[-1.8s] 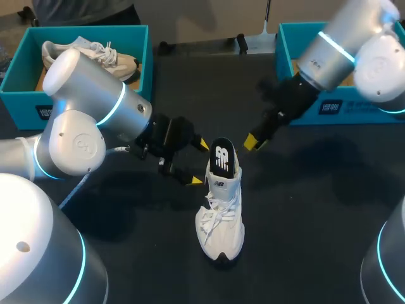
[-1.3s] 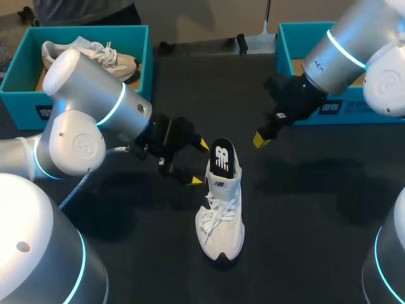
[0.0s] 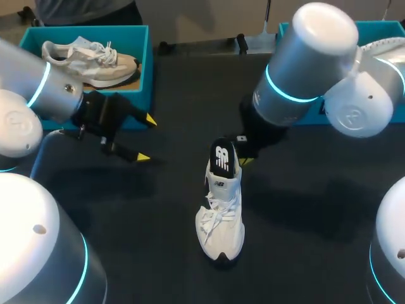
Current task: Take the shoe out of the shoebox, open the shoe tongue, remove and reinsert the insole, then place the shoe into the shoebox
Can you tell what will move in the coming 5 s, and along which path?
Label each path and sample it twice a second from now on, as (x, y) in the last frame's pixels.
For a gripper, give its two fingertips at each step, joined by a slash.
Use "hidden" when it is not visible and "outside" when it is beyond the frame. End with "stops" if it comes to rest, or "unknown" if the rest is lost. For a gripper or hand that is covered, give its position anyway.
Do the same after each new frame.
robot's left gripper: (153, 128)/(148, 158) (154, 107)/(150, 138) (161, 95)/(155, 123) stops
robot's right gripper: (241, 162)/(241, 162) (233, 161)/(233, 161) (225, 169)/(225, 169) (221, 171)/(221, 171) (222, 174)/(222, 174) (225, 185)/(225, 185) (224, 167)/(224, 167) (225, 174)/(225, 174) (222, 174)/(222, 174) (223, 155)/(223, 155) (226, 160)/(226, 160)

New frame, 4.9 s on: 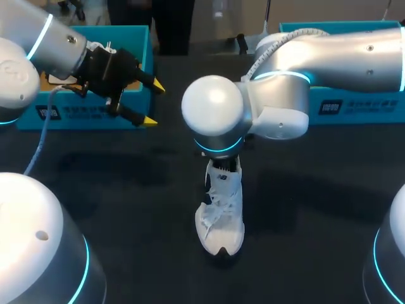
robot's right gripper: (225, 157)/(225, 157) (227, 168)/(227, 168) (229, 179)/(229, 179) (227, 188)/(227, 188) (225, 172)/(225, 172) (223, 162)/(223, 162) (225, 157)/(225, 157) (223, 166)/(223, 166) (224, 173)/(224, 173) (226, 179)/(226, 179) (226, 182)/(226, 182)

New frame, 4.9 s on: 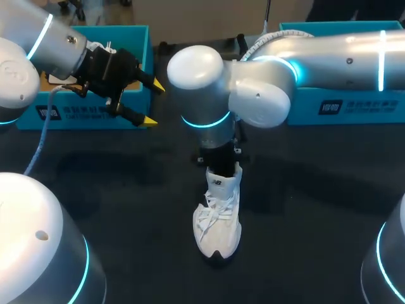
robot's right gripper: (226, 182)/(226, 182) (226, 181)/(226, 181) (225, 181)/(225, 181) (225, 172)/(225, 172) (225, 163)/(225, 163) (224, 166)/(224, 166) (225, 172)/(225, 172) (215, 177)/(225, 177) (206, 185)/(239, 184) (209, 186)/(243, 185) (205, 187)/(240, 187)

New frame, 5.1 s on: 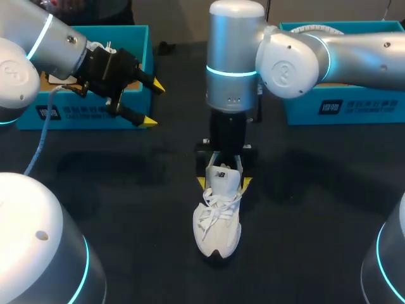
robot's right gripper: (205, 188)/(241, 188) (205, 189)/(242, 190) (202, 195)/(228, 197) (212, 190)/(228, 191) (224, 186)/(233, 186) (221, 177)/(231, 176) (217, 172)/(235, 168) (214, 159)/(240, 139) (224, 162)/(239, 135) (221, 153)/(232, 125) (227, 157)/(234, 130)

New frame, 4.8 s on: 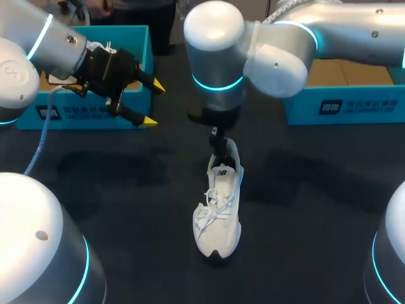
white sneaker: (220, 204) (220, 204) (220, 204) (223, 197) (229, 165) (249, 129) (252, 128) (268, 116) (307, 88) (357, 70) (366, 70)
black insole with white logo: (220, 201) (220, 201) (220, 201) (223, 194) (229, 164) (249, 127) (252, 127) (267, 115) (306, 88) (355, 70) (364, 71)
robot's right gripper: (224, 155)/(232, 128) (229, 160)/(236, 133) (230, 160)/(234, 141) (231, 150)/(232, 147) (233, 121)/(234, 118) (240, 80)/(240, 75) (244, 74)/(244, 70) (249, 67)/(249, 63) (289, 41)/(288, 38) (338, 29)/(338, 25) (348, 30)/(348, 26)

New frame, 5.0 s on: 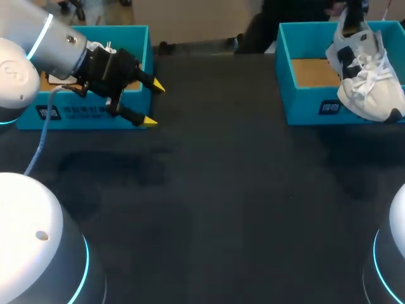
white sneaker: (366, 70) (381, 62) (396, 54) (399, 55) (390, 57) (376, 47) (372, 41) (369, 42) (367, 43) stops
robot's right gripper: (348, 30)/(348, 26) (360, 28)/(359, 24) (389, 26)/(388, 23) outside outside outside outside outside outside outside outside

